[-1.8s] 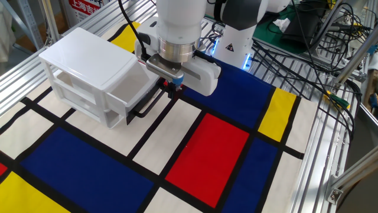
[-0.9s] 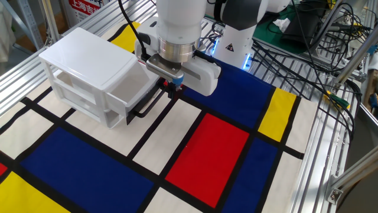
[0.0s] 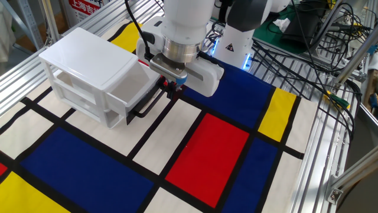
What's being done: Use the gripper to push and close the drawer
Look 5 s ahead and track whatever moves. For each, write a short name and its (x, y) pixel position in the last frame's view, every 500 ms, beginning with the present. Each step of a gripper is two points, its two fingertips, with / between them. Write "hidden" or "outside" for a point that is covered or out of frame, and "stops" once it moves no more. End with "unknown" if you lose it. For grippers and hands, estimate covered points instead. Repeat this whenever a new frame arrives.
robot gripper: (168, 98)/(171, 99) (168, 98)/(171, 99) (168, 98)/(171, 99) (168, 98)/(171, 99) (168, 99)/(171, 100) (168, 101)/(171, 102) (169, 102)/(172, 103) (157, 100)/(160, 101) (151, 99)/(154, 100) (149, 100)/(152, 101) (147, 100)/(150, 101)

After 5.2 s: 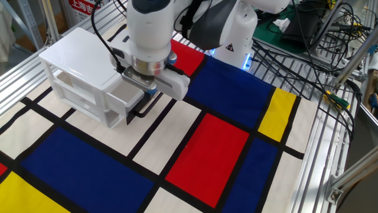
white plastic drawer with black bar handle: (116, 83) (116, 83) (116, 83) (113, 81) (110, 80) (110, 79) (110, 79) (110, 79) (110, 79) (109, 79) (106, 77)
robot gripper: (146, 100)/(149, 101) (147, 99)/(150, 100) (146, 99)/(149, 100) (142, 97)/(145, 98) (139, 94)/(142, 95) (138, 92)/(141, 93) (138, 91)/(141, 92) (139, 91)/(142, 93) (140, 92)/(143, 93) (139, 91)/(142, 93) (136, 91)/(139, 92)

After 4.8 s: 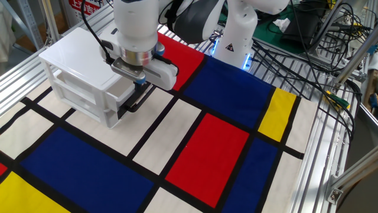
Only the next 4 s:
white plastic drawer with black bar handle: (108, 78) (105, 76) (99, 73) (95, 71) stops
robot gripper: (138, 91)/(141, 92) (134, 90)/(137, 91) (127, 87)/(130, 88) (121, 85)/(124, 86) (119, 85)/(122, 86) (122, 86)/(125, 87) (130, 89)/(133, 90) (138, 92)/(141, 93) (148, 85)/(151, 86)

